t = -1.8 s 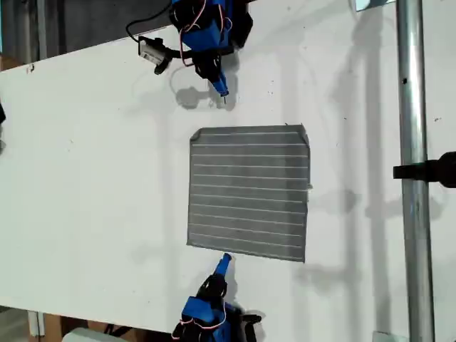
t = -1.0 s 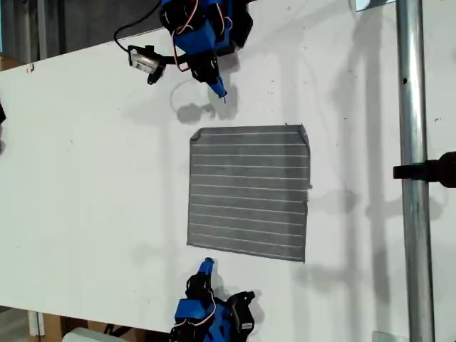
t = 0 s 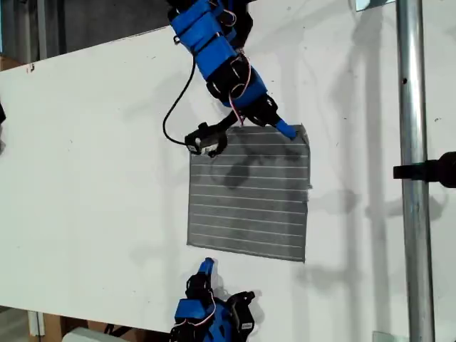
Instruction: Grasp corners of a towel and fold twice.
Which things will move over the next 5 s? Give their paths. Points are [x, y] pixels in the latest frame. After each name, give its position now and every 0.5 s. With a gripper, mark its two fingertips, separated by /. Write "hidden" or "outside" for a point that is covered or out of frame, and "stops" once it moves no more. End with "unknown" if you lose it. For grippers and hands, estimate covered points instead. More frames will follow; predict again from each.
robot's right gripper: [271, 121]/[253, 104] [283, 130]/[265, 114] [280, 138]/[278, 136] [273, 141]/[260, 130] [261, 131]/[254, 124] [256, 124]/[254, 122] [275, 123]/[254, 110] [281, 125]/[259, 109] [283, 134]/[275, 127] [280, 135]/[280, 135] [280, 138]/[280, 138]

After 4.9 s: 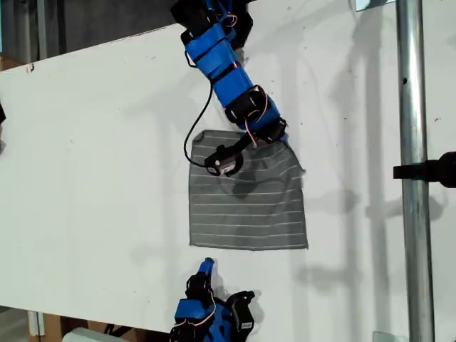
gray striped towel: [247, 192] [247, 192] [247, 192] [247, 192] [247, 192] [247, 192] [247, 192] [239, 191] [244, 193] [234, 193] [219, 191]
robot's left gripper: [210, 260]/[210, 260] [220, 263]/[220, 263] [259, 256]/[259, 256] [269, 258]/[285, 254] [275, 254]/[289, 243] [289, 251]/[302, 240] [293, 248]/[304, 239] [284, 251]/[284, 250] [280, 251]/[280, 251] [264, 254]/[264, 254] [209, 240]/[210, 239]
robot's right gripper: [280, 138]/[280, 138] [280, 138]/[280, 138] [281, 139]/[280, 139] [281, 139]/[280, 139] [281, 140]/[281, 139] [281, 140]/[281, 140] [281, 140]/[281, 140] [282, 141]/[281, 141] [282, 141]/[282, 141] [274, 136]/[274, 136] [218, 141]/[218, 141]

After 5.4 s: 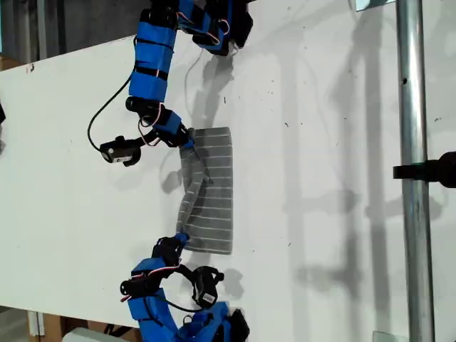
gray striped towel: [206, 190] [212, 189] [215, 189] [216, 188] [216, 188] [216, 188] [215, 185] [219, 164] [226, 142] [226, 154] [227, 157]
robot's left gripper: [184, 237]/[184, 236] [210, 242]/[211, 241] [220, 247]/[223, 240] [206, 265]/[208, 256] [211, 253]/[211, 253] [216, 257]/[216, 257] stops
robot's right gripper: [188, 145]/[188, 144] [211, 139]/[211, 139] [220, 134]/[215, 128] [203, 112]/[195, 93] [211, 87]/[213, 66] [214, 109]/[216, 83] [211, 140]/[212, 126] [210, 100]/[210, 99] [210, 126]/[210, 125] [216, 168]/[213, 158] [193, 142]/[192, 135]

